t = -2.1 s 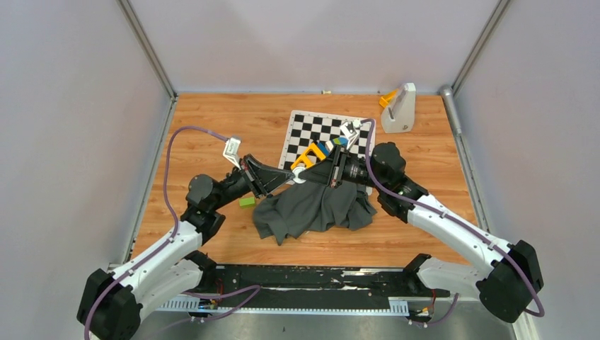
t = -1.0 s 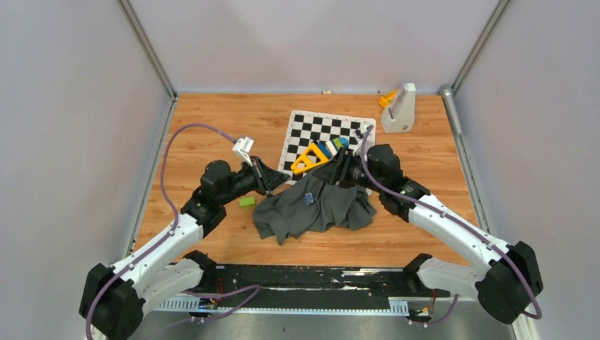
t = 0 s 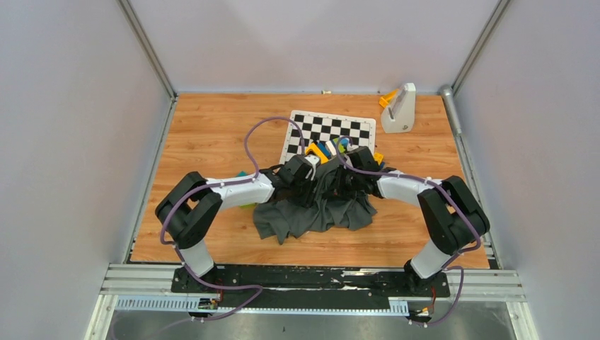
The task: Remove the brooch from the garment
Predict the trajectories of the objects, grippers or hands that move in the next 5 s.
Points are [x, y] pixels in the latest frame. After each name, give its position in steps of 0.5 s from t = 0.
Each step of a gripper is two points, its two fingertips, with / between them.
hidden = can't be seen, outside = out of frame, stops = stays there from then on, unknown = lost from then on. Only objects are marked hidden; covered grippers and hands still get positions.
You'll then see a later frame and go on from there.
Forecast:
small round brooch: hidden hidden hidden [310, 190] hidden hidden [307, 194] [307, 199] [301, 203] [300, 202] hidden
robot's left gripper: [303, 200]/[314, 205] [306, 195]/[317, 200] [306, 191]/[307, 192] [302, 181]/[308, 183] [308, 184]/[321, 191] [303, 185]/[316, 191] [303, 186]/[316, 191] [300, 190]/[315, 197] [301, 195]/[308, 198] [293, 186]/[307, 193] [296, 200]/[310, 208]
robot's right gripper: [324, 196]/[325, 197] [334, 201]/[334, 201] [336, 199]/[337, 199] [336, 193]/[336, 193] [334, 194]/[335, 195] [336, 201]/[337, 201] stops

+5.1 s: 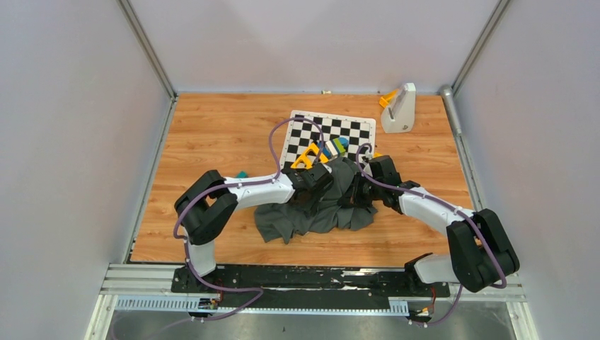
small round brooch: hidden hidden hidden hidden [313, 168] [311, 171] [311, 175] [312, 178] [320, 172] [358, 165] [407, 177]
robot's left gripper: [295, 202]/[309, 210] [298, 202]/[308, 208] [293, 194]/[303, 198] [304, 174]/[309, 174] [317, 164]/[315, 163] [314, 170]/[311, 168] [314, 175]/[311, 174] [315, 178]/[313, 177] [316, 176]/[312, 173] [295, 181]/[314, 185] [290, 209]/[310, 223]
robot's right gripper: [339, 202]/[340, 202] [339, 202]/[340, 203] [339, 202]/[340, 202] [330, 187]/[341, 187] [334, 182]/[344, 173] [316, 191]/[326, 163] [303, 190]/[314, 160] [305, 184]/[310, 168] [309, 184]/[315, 169] [356, 164]/[369, 164] [402, 173]/[411, 181]

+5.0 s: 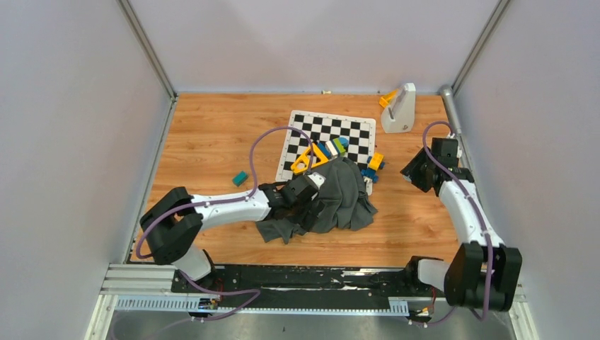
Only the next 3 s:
dark grey garment: [320, 201] [313, 197] [295, 199] stops
robot's left gripper: [290, 209]/[311, 223] [276, 202]/[276, 202] [255, 171]/[272, 173] [218, 160]/[244, 158] [198, 163]/[223, 161] stops
robot's right gripper: [402, 172]/[411, 181] [401, 177]/[410, 186] [400, 176]/[410, 186] [403, 156]/[423, 171] [397, 164]/[422, 171] [391, 170]/[416, 172] [392, 164]/[417, 167]

